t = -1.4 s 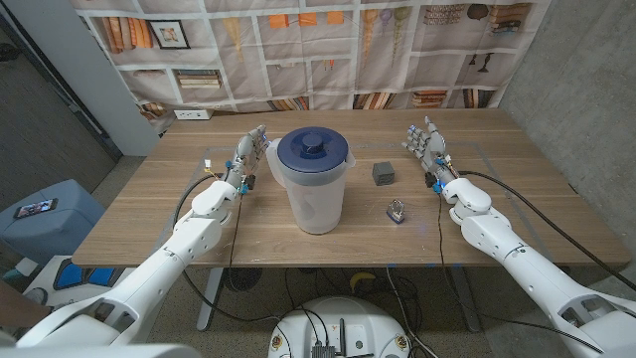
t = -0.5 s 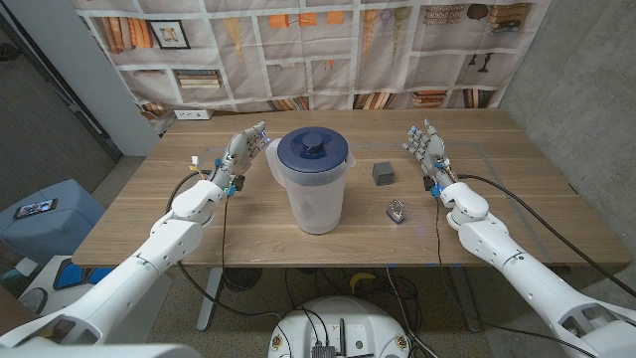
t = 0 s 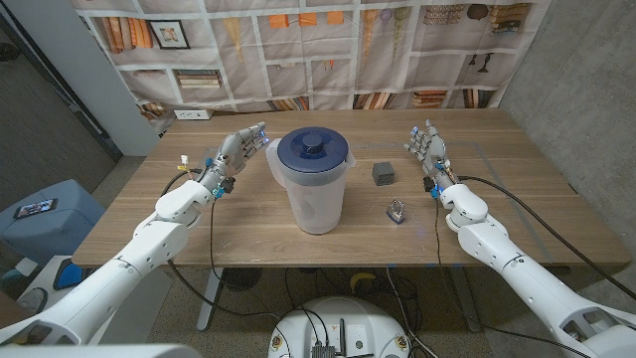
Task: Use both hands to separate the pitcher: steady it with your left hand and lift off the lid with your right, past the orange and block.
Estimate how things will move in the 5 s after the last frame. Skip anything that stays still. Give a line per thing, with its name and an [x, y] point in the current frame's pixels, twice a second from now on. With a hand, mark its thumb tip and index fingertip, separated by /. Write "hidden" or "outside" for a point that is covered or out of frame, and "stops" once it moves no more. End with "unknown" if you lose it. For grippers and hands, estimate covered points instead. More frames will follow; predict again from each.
left robot hand: [250, 132]/[263, 123] [252, 135]/[264, 126] [253, 137]/[265, 129] [254, 139]/[266, 131] [255, 144]/[268, 135] [256, 150]/[269, 138] [261, 157]/[273, 141] [264, 160]/[274, 143] [267, 163]/[274, 145] stops

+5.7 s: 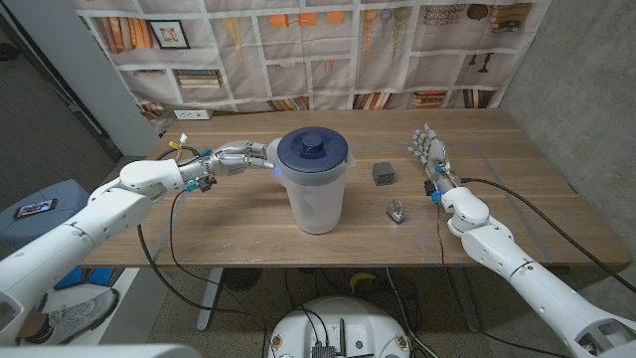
translucent plastic pitcher: [313, 182] [315, 181] [317, 181] [320, 180] [323, 178] [324, 177] [324, 176] stops
dark blue pitcher lid: [312, 150] [314, 150] [317, 150] [321, 150] [326, 150] [328, 151] [329, 151] [331, 150] [334, 151] stops
left robot hand: [273, 166]/[276, 148] [277, 165]/[277, 148] [280, 163]/[279, 147] [285, 159]/[282, 144] [289, 156]/[286, 141] [290, 154]/[287, 139] [291, 152]/[288, 138] [293, 151]/[290, 136] [295, 152]/[291, 136] stops
right robot hand: [425, 124]/[417, 131] [428, 125]/[418, 132] [428, 125]/[418, 131] [427, 123]/[419, 129] [429, 121]/[423, 126] [425, 119]/[423, 122] [419, 117]/[422, 118] [409, 118]/[417, 113] [398, 124]/[409, 110] [388, 130]/[397, 108] [376, 136]/[382, 108]

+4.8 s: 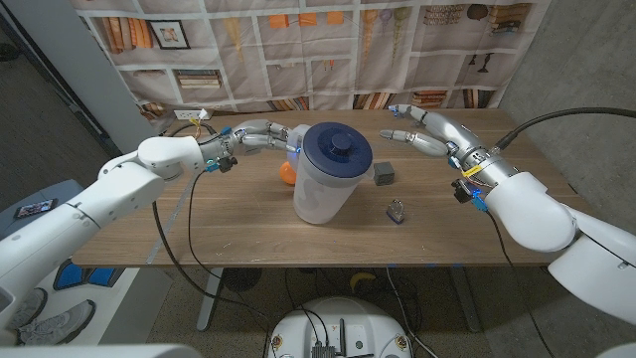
right robot hand: [381, 133]/[389, 107] [369, 140]/[372, 109] [360, 146]/[361, 112] [354, 151]/[353, 116] [352, 153]/[348, 119] [350, 155]/[344, 122] [349, 155]/[343, 125] [349, 154]/[342, 127] stops

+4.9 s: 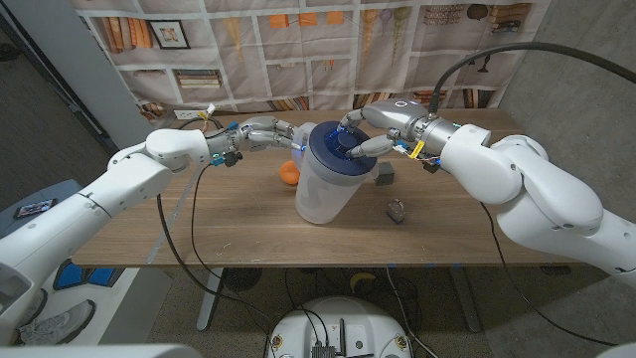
right robot hand: [347, 154]/[338, 130] [346, 154]/[338, 131] [345, 153]/[339, 132] [344, 153]/[339, 132] [343, 151]/[339, 131] [345, 150]/[341, 130] [346, 148]/[342, 129] [344, 146]/[342, 128] [344, 144]/[343, 126] [346, 141]/[345, 123] [345, 138]/[346, 121]

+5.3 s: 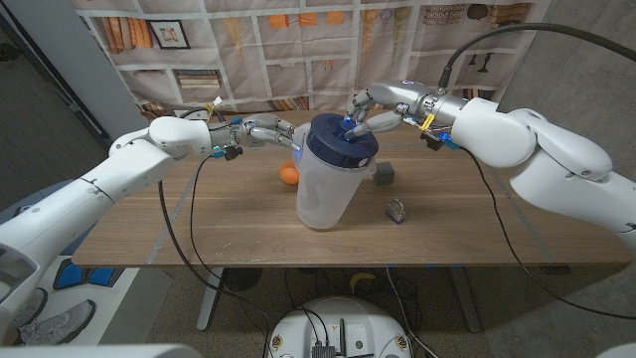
dark blue pitcher lid: [343, 141] [344, 140] [345, 138] [346, 133] [347, 127] [349, 121] [358, 117] [366, 113] [374, 109] [380, 108] [387, 108]
left robot hand: [301, 149]/[298, 132] [301, 149]/[298, 132] [302, 149]/[299, 132] [301, 152]/[298, 135] [299, 154]/[298, 138] [298, 156]/[297, 141] stops
right robot hand: [345, 136]/[347, 119] [346, 133]/[347, 116] [349, 130]/[350, 114] [350, 125]/[351, 108] [351, 120]/[353, 102] [353, 114]/[355, 97] [359, 110]/[363, 92] [366, 105]/[371, 88] [372, 101]/[379, 84] [379, 100]/[386, 84] [387, 99]/[393, 84]

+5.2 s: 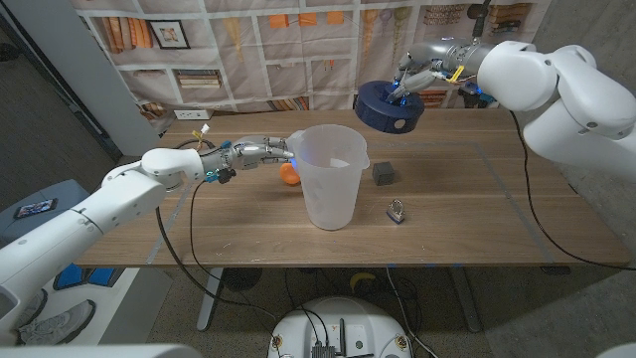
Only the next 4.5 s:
dark blue pitcher lid: [390, 107] [399, 110] [407, 113] [413, 116] [417, 122] [420, 130] [421, 138] [423, 146] [424, 154] [424, 161]
left robot hand: [294, 155]/[294, 144] [290, 148]/[294, 139] [284, 142]/[292, 134] [275, 138]/[286, 131] [264, 136]/[276, 128] [251, 135]/[264, 127] [241, 138]/[255, 130] [236, 140]/[249, 132] [234, 143]/[247, 135] [234, 143]/[246, 136]
right robot hand: [390, 98]/[396, 84] [399, 101]/[405, 87] [407, 104]/[414, 91] [413, 108]/[420, 95] [416, 114]/[424, 101] [418, 123]/[426, 110] [419, 131]/[427, 119] [421, 140]/[429, 127] [422, 148]/[430, 136] [422, 154]/[430, 142]

